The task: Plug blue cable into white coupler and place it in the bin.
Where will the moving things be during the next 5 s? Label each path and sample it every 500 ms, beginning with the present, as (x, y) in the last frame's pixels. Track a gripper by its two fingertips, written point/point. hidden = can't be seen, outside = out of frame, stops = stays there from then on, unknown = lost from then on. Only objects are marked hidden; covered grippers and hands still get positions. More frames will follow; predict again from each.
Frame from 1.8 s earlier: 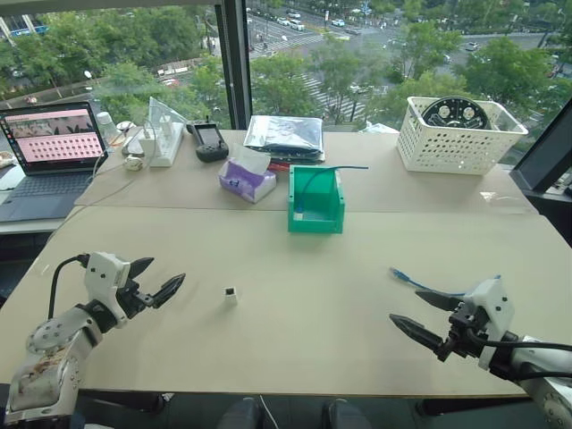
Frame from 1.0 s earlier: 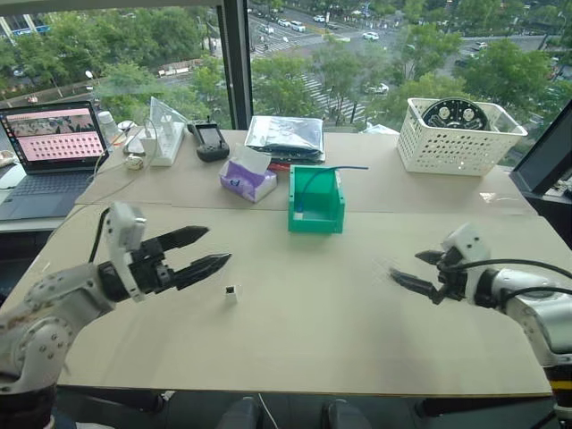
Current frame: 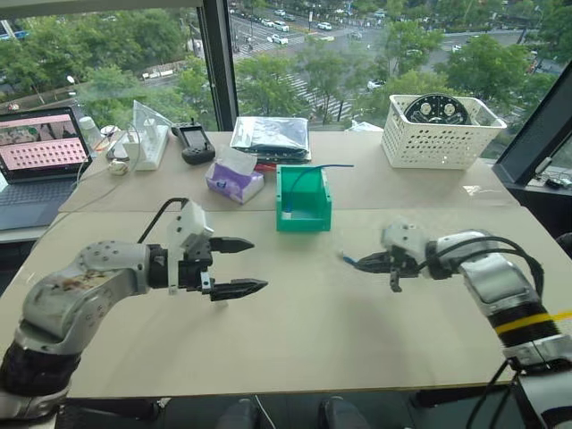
blue network cable: (391, 265) (354, 280) (339, 286) (339, 286) (344, 282) (356, 273) (369, 264) (380, 260) (389, 226) (366, 213) (346, 212)
left gripper: (255, 246)/(268, 283) (277, 255)/(284, 295) (293, 273)/(296, 314) (298, 293)/(299, 313) (306, 297)/(307, 302) (323, 288)/(325, 294) (341, 279)/(343, 285) (345, 281)/(348, 287) (302, 225)/(320, 251) (231, 238)/(262, 254) (196, 266)/(235, 269)
right gripper: (357, 261)/(353, 265) (325, 275)/(328, 296) (330, 265)/(329, 293) (364, 261)/(353, 289) (370, 270)/(360, 294) (354, 268)/(352, 285) (338, 266)/(344, 276) (345, 267)/(349, 276) (350, 235)/(354, 244) (330, 227)/(334, 235) (314, 229)/(318, 236)

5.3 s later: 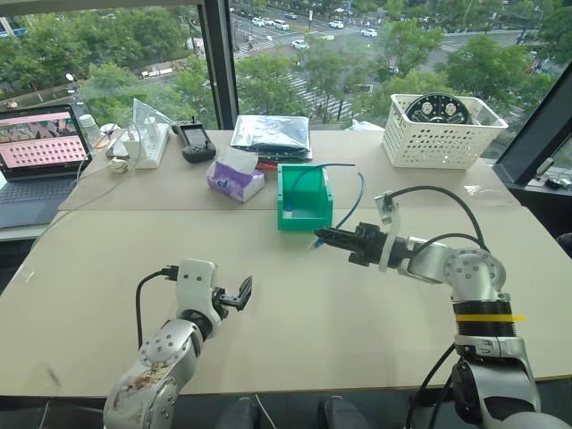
blue network cable: (345, 215) (361, 218) (378, 221) (394, 223) (404, 223) (415, 220) (398, 228) (381, 237) (366, 243) (350, 245) (352, 247)
white coupler: (222, 298) (243, 296) (270, 293) (298, 290) (306, 289) (311, 289) (314, 287) stops
left gripper: (211, 277)/(251, 276) (242, 281)/(265, 284) (277, 285)/(290, 292) (312, 288)/(315, 300) (318, 284)/(321, 306) (320, 280)/(325, 316) (321, 281)/(324, 306) (322, 283)/(325, 295) (318, 282)/(321, 292) stops
right gripper: (314, 231)/(318, 238) (326, 231)/(330, 238) (340, 232)/(344, 240) (354, 233)/(357, 241) (362, 233)/(366, 242) (370, 231)/(374, 240) (356, 240)/(360, 249) (342, 252)/(345, 261) (328, 259)/(332, 267) (316, 260)/(318, 269) (317, 262)/(321, 271)

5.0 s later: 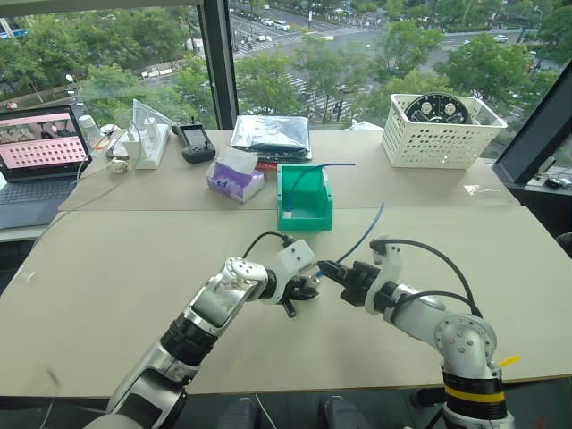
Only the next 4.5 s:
blue network cable: (352, 247) (353, 243) (350, 241) (346, 240) (345, 240) (345, 241) (339, 242) (337, 255) (352, 254) (367, 185)
white coupler: (313, 282) (313, 282) (315, 282) (316, 282) (316, 284) (315, 285) (312, 289) (308, 293) (318, 284) (324, 219)
left gripper: (316, 283)/(319, 293) (317, 283)/(319, 293) (318, 282)/(320, 292) (320, 283)/(322, 292) (319, 284)/(321, 293) (318, 285)/(321, 295) (315, 289)/(318, 299) (311, 289)/(315, 301) (312, 272)/(326, 293) (305, 260)/(329, 286)
right gripper: (317, 262)/(321, 271) (318, 263)/(321, 271) (318, 263)/(321, 271) (317, 263)/(320, 271) (317, 265)/(321, 273) (317, 269)/(320, 276) (314, 273)/(317, 280) (310, 279)/(314, 285) (322, 269)/(326, 276) (334, 198)/(338, 207)

